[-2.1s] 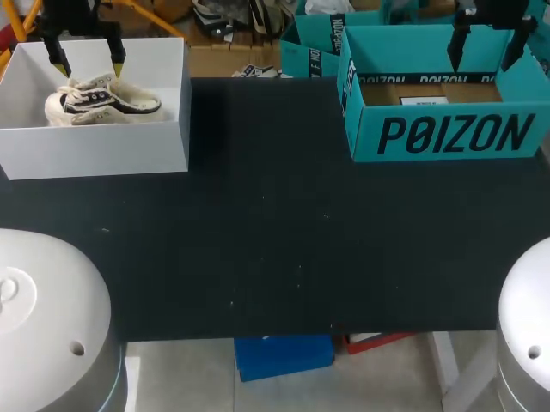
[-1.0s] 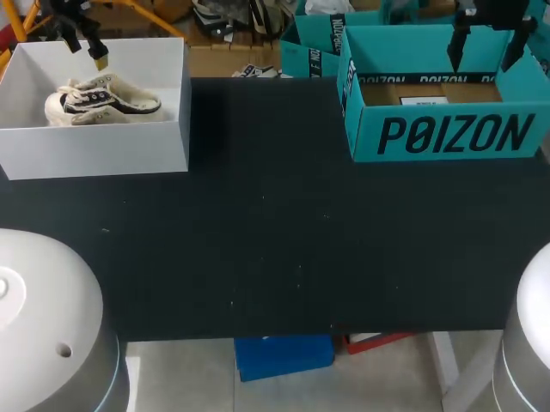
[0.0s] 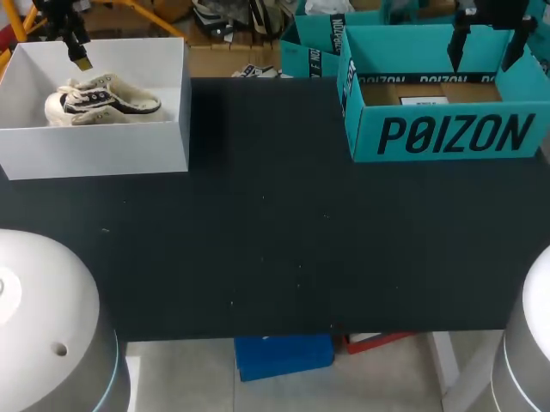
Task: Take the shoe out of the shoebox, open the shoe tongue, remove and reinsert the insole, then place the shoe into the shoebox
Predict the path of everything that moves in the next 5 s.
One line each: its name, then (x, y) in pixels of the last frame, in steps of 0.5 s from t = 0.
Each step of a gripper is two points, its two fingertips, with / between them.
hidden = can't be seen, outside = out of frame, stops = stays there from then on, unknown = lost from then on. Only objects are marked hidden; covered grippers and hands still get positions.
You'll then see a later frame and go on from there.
black and white canvas shoe: (101, 130) (101, 130) (101, 130) (101, 130) (101, 130) (101, 130) (101, 128) (100, 114) (100, 93) (120, 92) (140, 91)
robot's left gripper: (86, 44)/(88, 68) (79, 38)/(81, 63) (95, 65)/(94, 91) (99, 96)/(97, 119) (102, 113)/(101, 126) (102, 124)/(102, 137) (102, 131)/(102, 134) (101, 116)/(101, 117) (96, 82)/(96, 83) (97, 57)/(97, 58) (122, 67)/(122, 68)

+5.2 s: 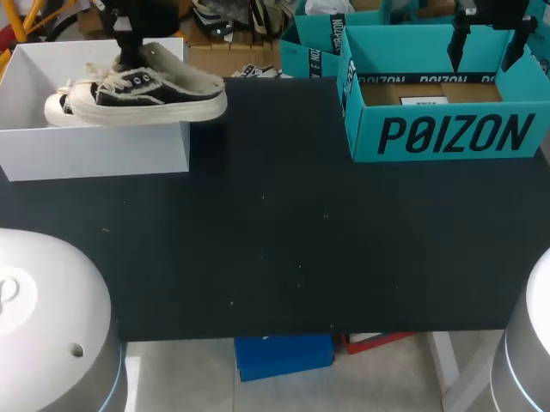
black and white canvas shoe: (149, 90) (196, 126) (236, 160) (246, 186) (252, 204) stops
robot's left gripper: (147, 82)/(146, 83) (204, 118)/(204, 119) (232, 150)/(231, 151) (242, 173)/(242, 174) (248, 191)/(247, 193) (250, 194)/(249, 196) (249, 181)/(247, 198) (249, 154)/(245, 183) (240, 127)/(234, 155) (227, 121)/(220, 149) (226, 121)/(220, 149)

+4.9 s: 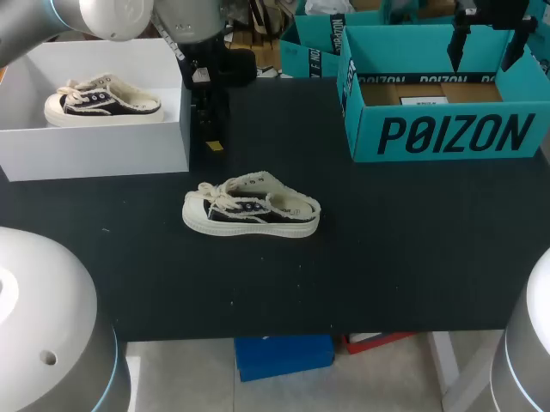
robot's left gripper: (226, 121)/(220, 149) (229, 122)/(223, 151) (183, 151)/(181, 187) (163, 144)/(160, 180) (167, 140)/(163, 174) stops
robot's right gripper: (456, 70)/(500, 70) (456, 70)/(500, 70) (456, 70)/(500, 70) (456, 70)/(500, 70) (450, 67)/(492, 66) (429, 108)/(463, 99) (428, 138)/(452, 115) (425, 141)/(444, 115) (415, 155)/(421, 123) (389, 167)/(391, 134) (370, 180)/(370, 145)

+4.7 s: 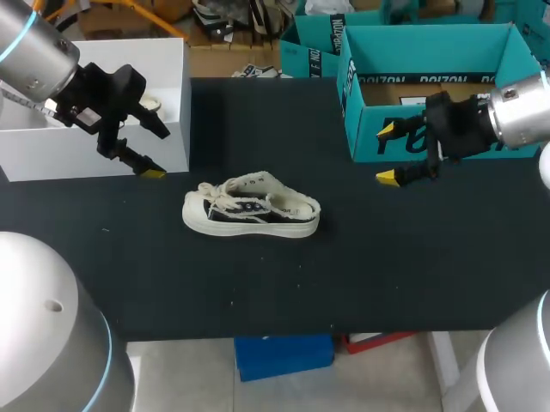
robot's left gripper: (167, 140)/(163, 174) (167, 140)/(163, 174) (167, 140)/(163, 174) (167, 140)/(163, 174) (167, 140)/(163, 174) (167, 140)/(163, 174) (167, 140)/(163, 174) (167, 140)/(163, 174) (167, 140)/(163, 174) (167, 140)/(163, 174) (184, 146)/(188, 180)
robot's right gripper: (377, 177)/(377, 142) (370, 180)/(370, 144) (355, 188)/(352, 153) (320, 208)/(318, 173) (298, 229)/(299, 194) (297, 230)/(299, 196) (295, 232)/(297, 199) (293, 233)/(295, 201) (287, 233)/(289, 201) stops

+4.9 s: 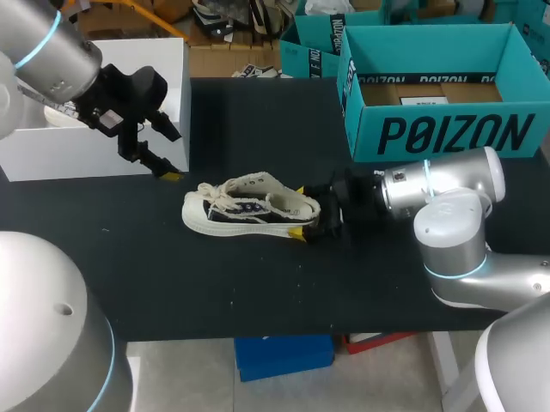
robot's left gripper: (179, 143)/(180, 177) (205, 152)/(215, 184) (218, 150)/(232, 181) (209, 154)/(233, 182) (213, 162)/(252, 181) (220, 162)/(262, 177) (223, 167)/(265, 182) (237, 178)/(279, 195) (243, 183)/(281, 202) (240, 191)/(277, 211) (244, 197)/(264, 208)

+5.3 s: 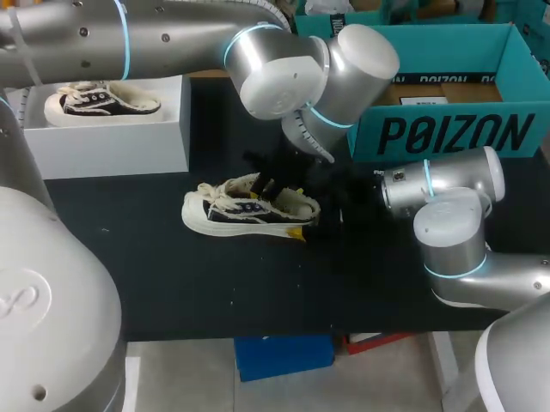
robot's left gripper: (254, 201)/(257, 203) (256, 194)/(257, 195) (244, 182)/(245, 182) (218, 184)/(219, 184) (196, 194)/(197, 194) (192, 200)/(199, 201) (189, 179)/(227, 188) (217, 162)/(250, 182) (246, 161)/(262, 188) (257, 173)/(254, 190) (259, 179)/(259, 180)

